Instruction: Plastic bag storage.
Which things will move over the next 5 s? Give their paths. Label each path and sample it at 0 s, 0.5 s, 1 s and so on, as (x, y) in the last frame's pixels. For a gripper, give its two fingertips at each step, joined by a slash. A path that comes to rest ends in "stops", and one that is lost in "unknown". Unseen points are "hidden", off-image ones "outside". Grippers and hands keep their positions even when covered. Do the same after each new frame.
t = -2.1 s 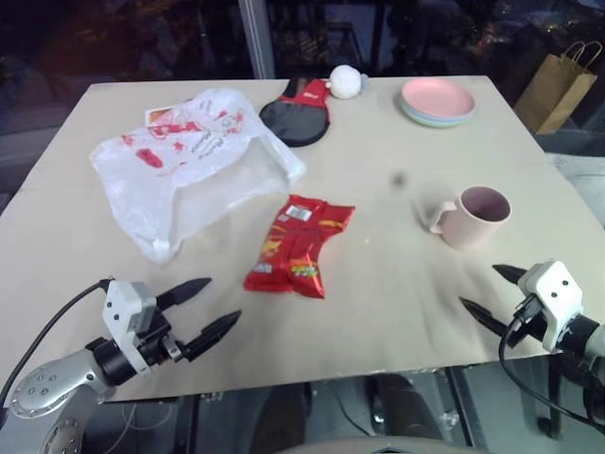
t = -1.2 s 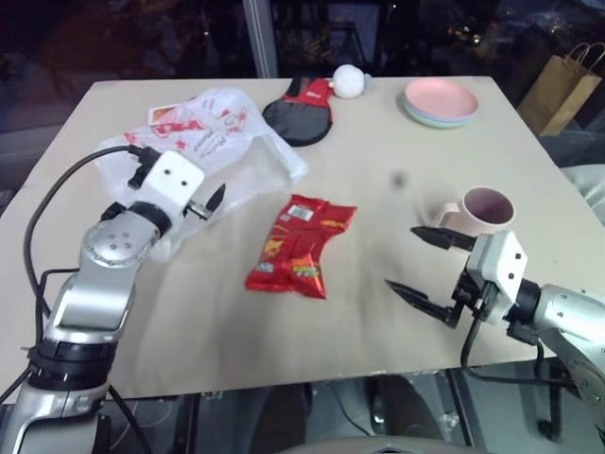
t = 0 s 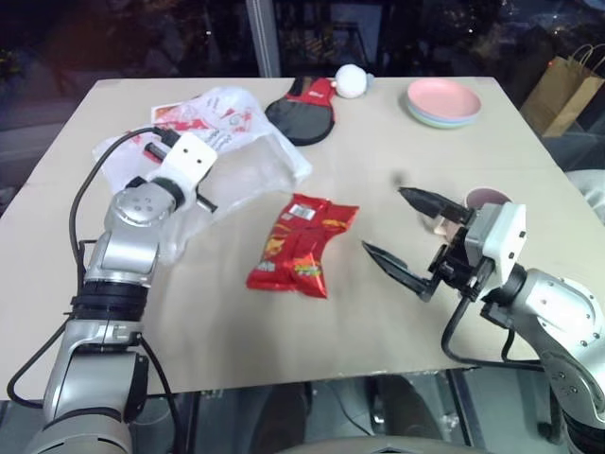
white plastic bag with red print: (199, 167) (202, 173) (205, 179) (207, 179) (206, 181) (219, 187) (269, 189) (263, 168) (262, 163) (261, 178) (263, 177)
red snack packet: (296, 246) (296, 246) (297, 246) (296, 246) (293, 246) (287, 250) (319, 218) (315, 211) (313, 204) (300, 223) (299, 229)
left gripper: (199, 149)/(214, 163) (212, 151)/(221, 158) (222, 154)/(228, 158) (221, 153)/(227, 157) (219, 154)/(225, 158) (238, 162)/(244, 166) (290, 161)/(296, 165) (283, 199)/(289, 204) (278, 204)/(283, 209) (273, 188)/(279, 192) (273, 184)/(279, 187)
right gripper: (361, 241)/(398, 189) (337, 233)/(360, 204) (315, 222)/(324, 220) (329, 217)/(334, 219) (323, 220)/(328, 221) (314, 223)/(319, 227) (340, 195)/(345, 198) (339, 177)/(344, 176) (337, 174)/(342, 173) (327, 205)/(333, 206) (314, 226)/(320, 227)

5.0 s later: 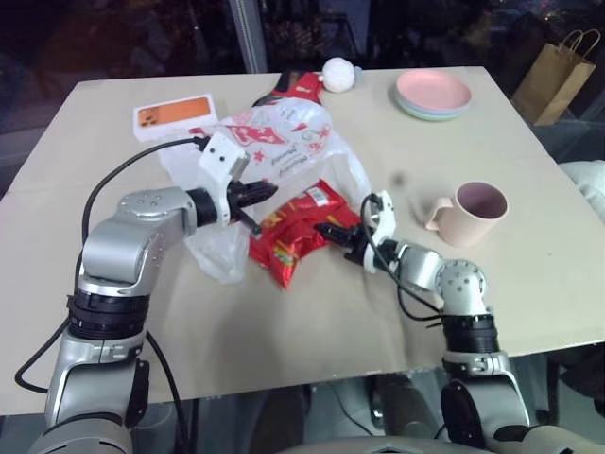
white plastic bag with red print: (263, 177) (251, 173) (258, 201) (265, 222) (268, 221) (273, 229) (275, 236) (275, 236) (270, 236) (266, 235) (249, 227)
red snack packet: (299, 229) (307, 191) (279, 209) (248, 227) (250, 227) (253, 235) (251, 236) (251, 236) (248, 237) (245, 236) (234, 232)
pink mug: (471, 214) (471, 214) (471, 214) (471, 214) (465, 217) (455, 222) (454, 223) (453, 222) (417, 205) (329, 221) (280, 231)
left gripper: (273, 184)/(279, 187) (267, 184)/(272, 187) (281, 176)/(287, 179) (290, 173)/(295, 176) (290, 166)/(295, 168) (296, 164)/(301, 167) (292, 164)/(298, 168) (281, 172)/(288, 176) (266, 176)/(293, 191) (271, 191)/(296, 208) (220, 156)/(253, 163)
right gripper: (314, 226)/(320, 227) (318, 189)/(323, 189) (296, 204)/(303, 199) (286, 212)/(301, 202) (347, 207)/(385, 193) (386, 229)/(434, 212) (389, 226)/(439, 211) (389, 221)/(440, 208) (388, 214)/(422, 202) (303, 236)/(332, 219) (258, 237)/(282, 226)

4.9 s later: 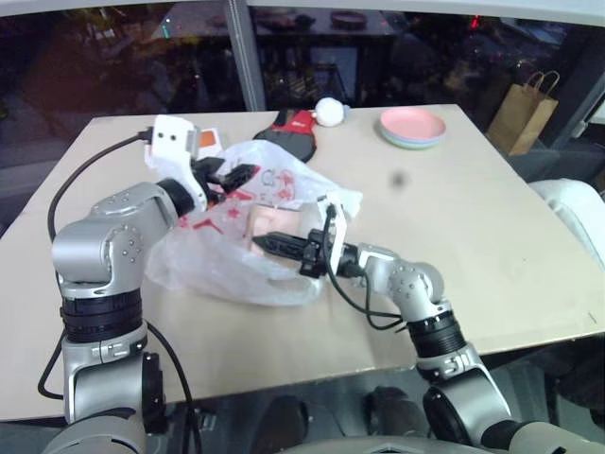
white plastic bag with red print: (248, 227) (253, 229) (248, 224) (249, 225) (248, 225) (242, 220) (235, 218) (233, 218) (233, 215) (234, 211) (234, 209)
red snack packet: (234, 233) (233, 230) (226, 226) (225, 224) (223, 222) (220, 221) stops
pink mug: (275, 231) (302, 234) (293, 219) (294, 215) (286, 215) (277, 213) (272, 213) (272, 212) stops
left gripper: (227, 159)/(260, 167) (190, 147)/(223, 148) (185, 153)/(219, 153) (191, 168)/(225, 170) (220, 178)/(251, 185) (235, 186)/(263, 195) (248, 211)/(273, 223) (250, 260)/(274, 276) (253, 288)/(276, 303) (268, 276)/(287, 282) (284, 251)/(294, 251)
right gripper: (251, 239)/(275, 227) (286, 228)/(307, 222) (280, 205)/(302, 207) (287, 193)/(307, 199) (282, 202)/(304, 199) (286, 217)/(307, 200) (305, 214)/(324, 189) (325, 194)/(335, 182) (337, 175)/(342, 170) (334, 162)/(340, 156) (335, 161)/(340, 156)

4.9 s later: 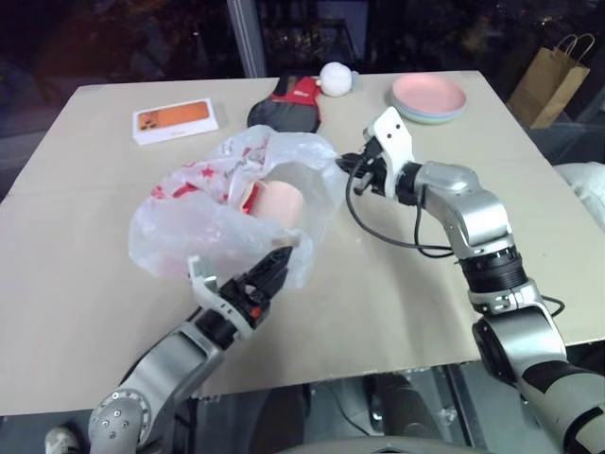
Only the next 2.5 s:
white plastic bag with red print: (234, 209) (234, 209) (233, 209) (236, 182) (243, 115) (251, 47)
red snack packet: (219, 217) (217, 217) (215, 217) (217, 195) (225, 143) (232, 90)
pink mug: (275, 208) (272, 210) (270, 211) (276, 198) (293, 162) (310, 125)
left gripper: (285, 249)/(293, 247) (283, 258)/(296, 270) (281, 267)/(299, 293) (281, 273)/(300, 300) outside outside

